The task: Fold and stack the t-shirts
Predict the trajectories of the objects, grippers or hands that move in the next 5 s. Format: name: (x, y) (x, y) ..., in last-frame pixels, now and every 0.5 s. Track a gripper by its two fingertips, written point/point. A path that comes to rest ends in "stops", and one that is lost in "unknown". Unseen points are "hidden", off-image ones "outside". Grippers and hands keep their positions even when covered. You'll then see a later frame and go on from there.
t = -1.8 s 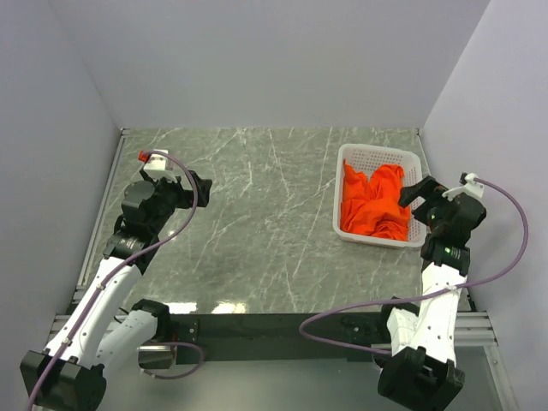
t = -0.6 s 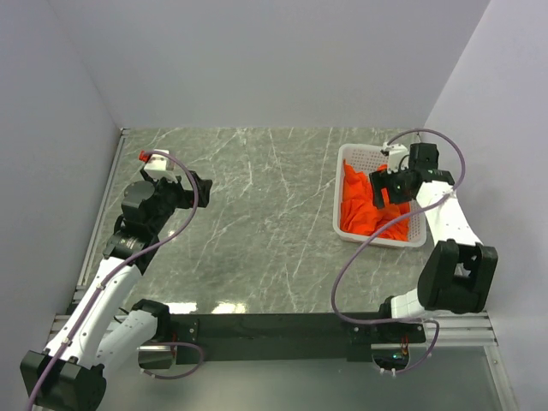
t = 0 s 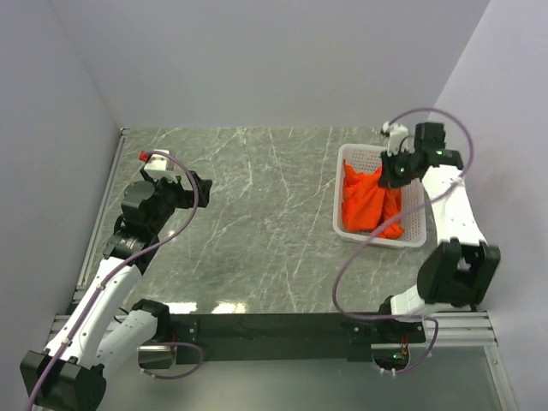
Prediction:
orange t-shirt: (371, 200) (342, 186) (320, 178) (308, 201) (291, 208) (271, 209) (258, 233) stops
robot's left gripper: (181, 178)/(209, 180) (179, 178)/(208, 180) (170, 178)/(201, 179) (170, 179)/(200, 179) (171, 180)/(202, 180) (172, 180)/(202, 180) (183, 182)/(211, 185) (212, 215)/(233, 208) (219, 231)/(237, 221) (195, 206)/(220, 203) (186, 206)/(213, 204)
robot's right gripper: (379, 183)/(379, 183) (384, 93)/(384, 93) (333, 126)/(333, 126) (322, 141)/(322, 141) (283, 212)/(283, 211) (265, 212)/(267, 204) (294, 223)/(302, 201) (316, 218)/(329, 198) (321, 209)/(337, 192) (324, 188)/(350, 184) (334, 195)/(344, 194)

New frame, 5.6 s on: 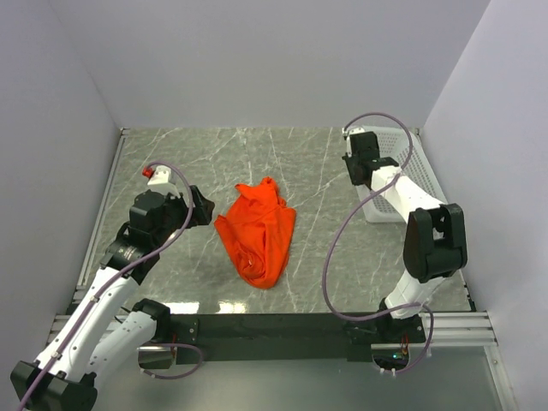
orange t-shirt: (258, 233) (258, 233) (258, 233) (258, 233) (258, 233) (258, 233) (255, 231) (248, 236) (241, 239) (240, 232) (239, 189)
white perforated plastic basket: (398, 174) (404, 161) stops
robot's left gripper: (185, 205)/(212, 203) (189, 205)/(215, 204) (212, 216)/(233, 214) (223, 229)/(238, 222) (227, 219)/(240, 213) (233, 216)/(236, 215) (225, 191)/(225, 191) (189, 209)/(189, 209) (170, 228)/(170, 228) (166, 229)/(166, 229) (137, 185)/(137, 185)
robot's right gripper: (360, 178)/(363, 177) (365, 170)/(375, 165) (354, 159)/(375, 145) (315, 231)/(322, 215) (311, 231)/(318, 217) (290, 231)/(300, 221) (285, 217)/(297, 209) (281, 212)/(292, 206) (270, 186)/(281, 182) (271, 187)/(271, 187) (338, 124)/(338, 124)

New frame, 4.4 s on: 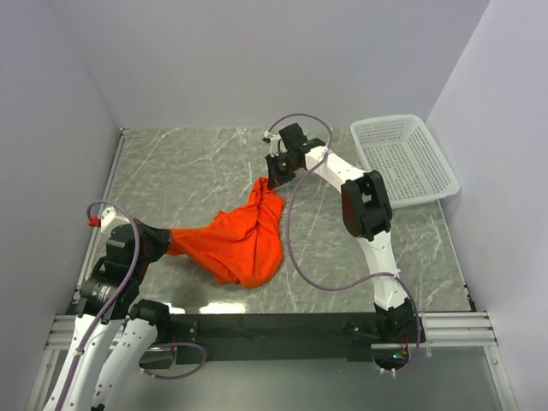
orange t-shirt: (240, 240) (239, 188) (243, 195) (251, 224) (258, 244) (257, 239) (252, 232) stops
robot's left gripper: (167, 230)/(167, 230) (142, 189)/(142, 189) (112, 170)/(112, 170) (66, 158)/(66, 158) (169, 165)/(169, 165) (180, 173)/(180, 173) (172, 160)/(189, 147) (180, 223)/(192, 207) (196, 273)/(206, 258) (200, 277)/(204, 273) (205, 284)/(205, 284)
robot's right gripper: (269, 187)/(269, 187) (328, 128)/(328, 128) (376, 139)/(376, 139) (416, 131)/(416, 131) (349, 147)/(349, 147) (306, 156)/(306, 156) (306, 152)/(322, 143) (335, 260)/(333, 238) (335, 264)/(334, 245) (333, 258)/(333, 252) (351, 278)/(351, 278)

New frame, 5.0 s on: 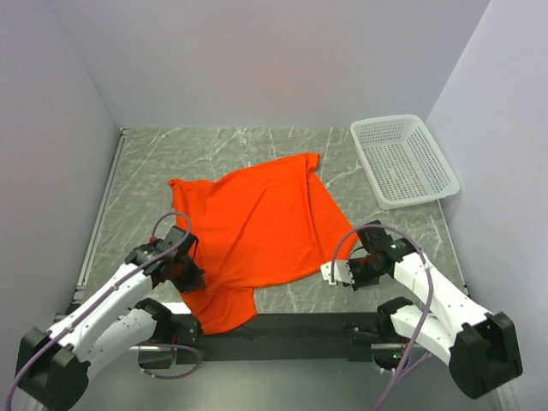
orange t-shirt: (255, 235) (257, 236) (261, 240) (264, 243) (266, 246) (268, 249) stops
robot's left gripper: (205, 284)/(205, 284) (202, 283)/(213, 272) (212, 288)/(213, 287) (220, 298)/(229, 292) (201, 223)/(220, 209) (171, 215)/(183, 198) (176, 202)/(186, 187) (188, 189)/(188, 189) (227, 194)/(231, 194) (212, 192)/(233, 192) (221, 211)/(237, 207)
robot's right gripper: (352, 280)/(352, 280) (342, 276)/(339, 258) (335, 267)/(335, 267) (352, 286)/(348, 275) (306, 202)/(313, 193) (308, 197)/(315, 192) (308, 200)/(315, 195) (309, 199)/(316, 194) (315, 196)/(322, 192) stops

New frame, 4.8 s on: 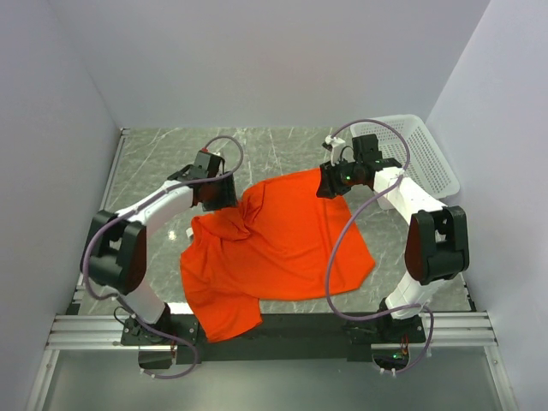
robot's left gripper: (221, 207)/(238, 204) (228, 214)/(235, 211) (232, 188)/(232, 188) (232, 204)/(244, 205) (242, 202)/(256, 201) (241, 196)/(252, 194) (243, 198)/(251, 197) (244, 198)/(245, 198) (247, 194)/(247, 194) (235, 193)/(235, 193) (233, 193)/(233, 193)
robot's right gripper: (317, 194)/(324, 190) (317, 194)/(324, 190) (317, 194)/(324, 190) (317, 194)/(324, 190) (317, 194)/(324, 190) (317, 195)/(324, 190) (317, 195)/(324, 191) (317, 195)/(324, 191) (318, 196)/(325, 192) (323, 176)/(331, 174) (328, 167)/(337, 165)

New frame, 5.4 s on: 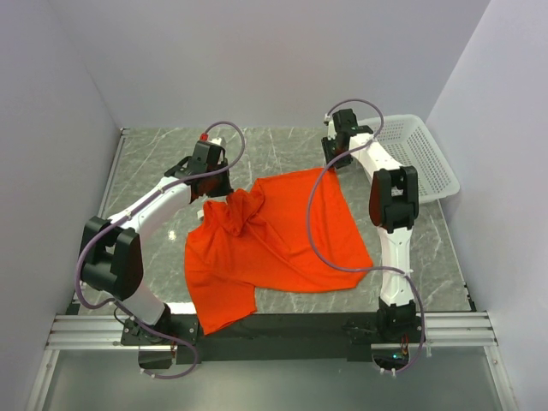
orange t-shirt: (271, 243) (271, 243) (271, 237) (271, 231) (268, 220) (254, 192) (245, 181) (278, 231) (271, 238) (270, 231) (270, 229)
robot's left gripper: (231, 191)/(231, 191) (231, 191)/(231, 191) (228, 189)/(228, 189) (216, 171)/(216, 171) (197, 144)/(197, 144) (154, 114)/(154, 114) (44, 96)/(44, 96) (170, 90)/(170, 90) (204, 149)/(204, 149) (198, 144)/(198, 144) (186, 142)/(186, 142)
robot's right gripper: (328, 168)/(336, 167) (330, 172)/(334, 171) (333, 170)/(333, 170) (335, 150)/(335, 150) (345, 132)/(345, 132) (375, 112)/(375, 112) (451, 98)/(451, 98) (384, 99)/(384, 99) (328, 156)/(328, 156) (335, 137)/(335, 137) (336, 147)/(336, 147)

